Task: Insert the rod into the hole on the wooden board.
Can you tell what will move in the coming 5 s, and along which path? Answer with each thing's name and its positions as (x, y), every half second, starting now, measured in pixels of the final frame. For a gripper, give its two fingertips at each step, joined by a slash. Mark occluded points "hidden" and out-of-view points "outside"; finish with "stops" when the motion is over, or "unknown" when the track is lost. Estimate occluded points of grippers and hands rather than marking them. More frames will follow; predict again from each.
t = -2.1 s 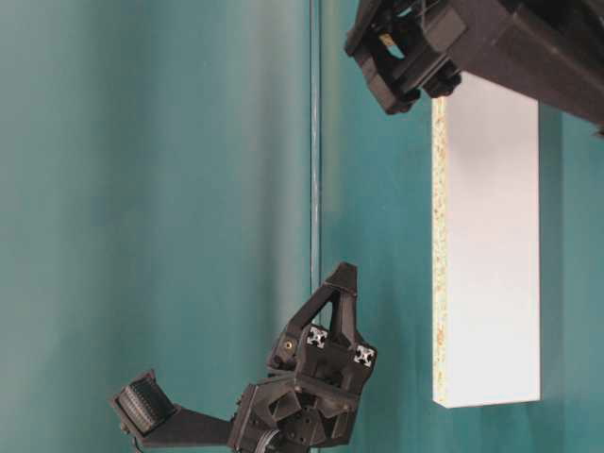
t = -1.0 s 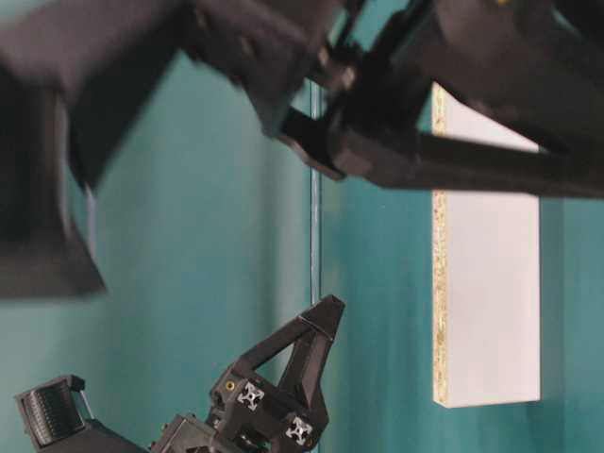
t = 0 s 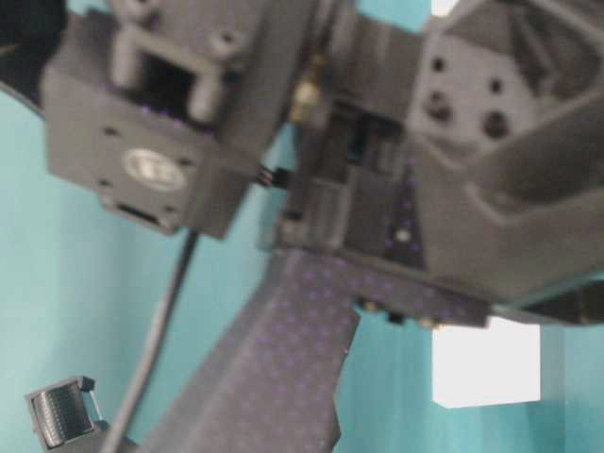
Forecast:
small wooden dowel rod: hidden hidden hidden hidden hidden hidden hidden hidden (547, 332) (474, 252) (387, 155)
left gripper: (357, 309)/(353, 307) (360, 309)/(355, 307) (362, 310)/(357, 307) (362, 310)/(356, 308) (363, 315)/(352, 313) (363, 319)/(347, 319) (367, 322)/(350, 322) (371, 324)/(351, 324) (383, 326)/(361, 325) (387, 326)/(363, 325) (389, 326)/(363, 326)
right gripper: outside outside outside outside outside outside outside outside (550, 379)/(534, 357) (469, 292)/(460, 272) (372, 186)/(372, 171)

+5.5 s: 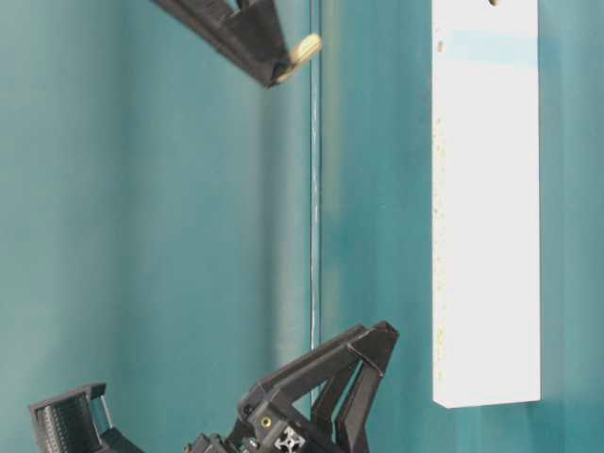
small wooden dowel rod: (298, 58) (289, 54) (284, 32) (305, 55) (316, 69) (316, 70) (320, 69) (324, 68) (328, 67) (332, 66) (343, 66)
left gripper: (392, 326)/(363, 327) (387, 320)/(360, 322) (387, 320)/(360, 322) (389, 314)/(361, 313) (395, 323)/(364, 317) (428, 344)/(388, 333) (488, 350)/(440, 340) (515, 351)/(466, 343) (513, 347)/(475, 342) (511, 343)/(484, 340) (511, 343)/(490, 341)
right gripper: (275, 80)/(282, 69) (265, 71)/(275, 63) (258, 46)/(271, 39) (280, 67)/(292, 61) (293, 81)/(304, 74) (293, 82)/(304, 75) (296, 82)/(307, 74) (300, 81)/(311, 73) (304, 80)/(316, 73) (308, 80)/(320, 72) (319, 79)/(331, 71)

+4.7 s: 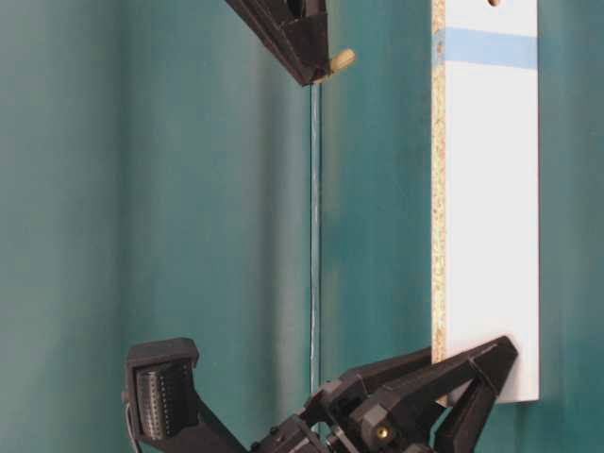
small wooden dowel rod: (334, 66) (353, 65) (402, 68) (424, 60) (428, 59) (427, 57) (420, 48) (415, 52) (411, 56) (407, 60) (413, 55)
right gripper: (310, 79)/(322, 72) (331, 78)/(341, 71) (380, 85)/(392, 77) (402, 80)/(414, 72) (407, 78)/(419, 70) (407, 77)/(419, 69) (393, 56)/(408, 47) (389, 60)/(404, 52) (385, 65)/(399, 57) (381, 70)/(395, 61) (387, 64)/(401, 56)

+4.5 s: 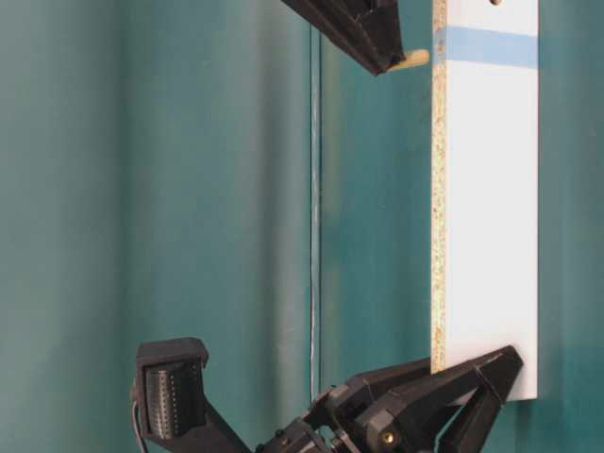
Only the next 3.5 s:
small wooden dowel rod: (407, 60) (413, 55) (420, 48) (421, 50) (428, 52) (429, 46) (439, 48) (451, 52)
right gripper: (381, 70)/(395, 61) (387, 64)/(401, 56) (392, 60)/(408, 50) (393, 61)/(408, 52) (402, 63)/(416, 54) (404, 51)/(419, 42) (415, 54)/(429, 45) (426, 60)/(441, 52)

